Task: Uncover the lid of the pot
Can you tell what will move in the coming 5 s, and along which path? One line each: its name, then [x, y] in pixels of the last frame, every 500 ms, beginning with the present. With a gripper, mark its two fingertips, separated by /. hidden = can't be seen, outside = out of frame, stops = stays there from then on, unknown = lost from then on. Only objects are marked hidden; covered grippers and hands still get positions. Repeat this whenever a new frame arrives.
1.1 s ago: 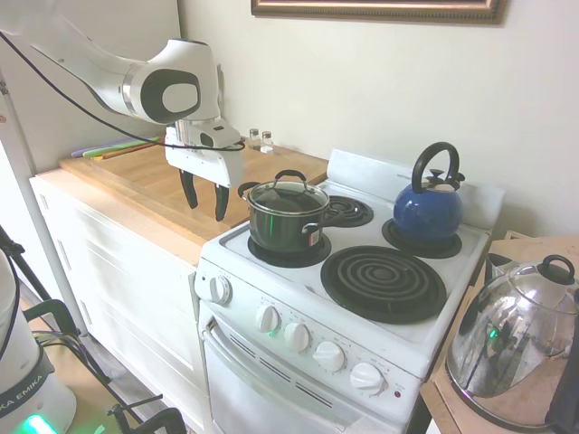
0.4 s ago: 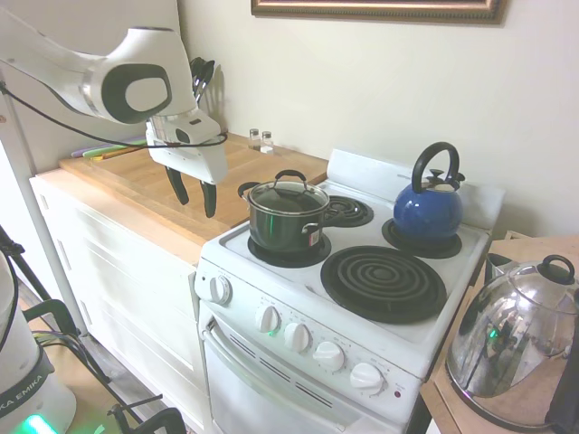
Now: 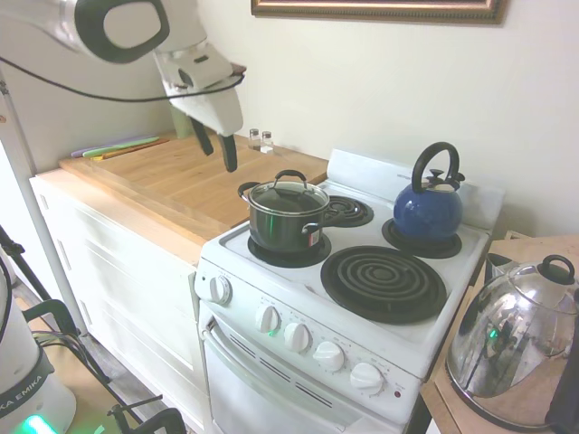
glass pot lid with black handle: [289, 195] [289, 195] [289, 195] [289, 195] [290, 195] [293, 195] [289, 196] [264, 168] [240, 141] [221, 122] [224, 140]
gripper: [229, 173]/[207, 159] [265, 169]/[249, 153] [291, 177]/[278, 160] [294, 179]/[285, 168] [295, 179]/[291, 175] [296, 178]/[296, 177] [292, 178]/[292, 178] [270, 144]/[270, 144] [222, 92]/[222, 92] [218, 108]/[218, 108] [223, 131]/[223, 131]

